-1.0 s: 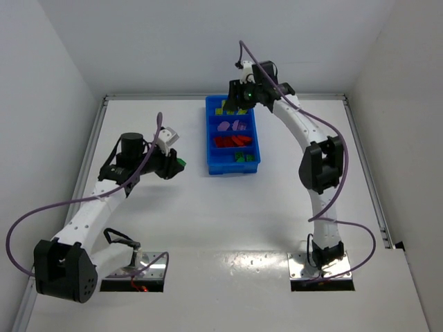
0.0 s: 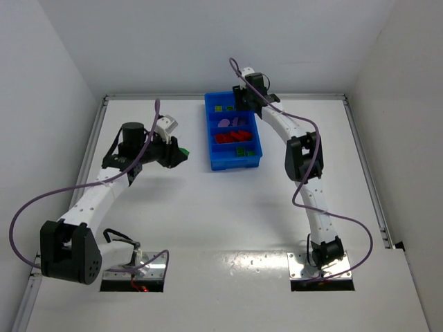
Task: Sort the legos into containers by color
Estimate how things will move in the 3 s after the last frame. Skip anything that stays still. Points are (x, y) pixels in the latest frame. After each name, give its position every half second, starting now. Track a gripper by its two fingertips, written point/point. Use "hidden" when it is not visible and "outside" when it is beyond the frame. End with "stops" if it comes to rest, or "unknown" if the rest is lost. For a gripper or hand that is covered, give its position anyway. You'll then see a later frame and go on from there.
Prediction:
green lego brick: (183, 152) (186, 148) (204, 131) (222, 134) (231, 142) (231, 150) (231, 152)
robot's left gripper: (181, 152)/(187, 156) (184, 149)/(190, 153) (206, 131)/(211, 133) (219, 136)/(225, 134) (228, 147)/(234, 145) (226, 152)/(242, 150) (221, 117)/(242, 120)
robot's right gripper: (237, 106)/(246, 103) (233, 100)/(251, 96) (260, 76)/(280, 75) (293, 86)/(316, 87) (299, 95)/(322, 96) (302, 94)/(325, 96) (296, 110)/(316, 113)

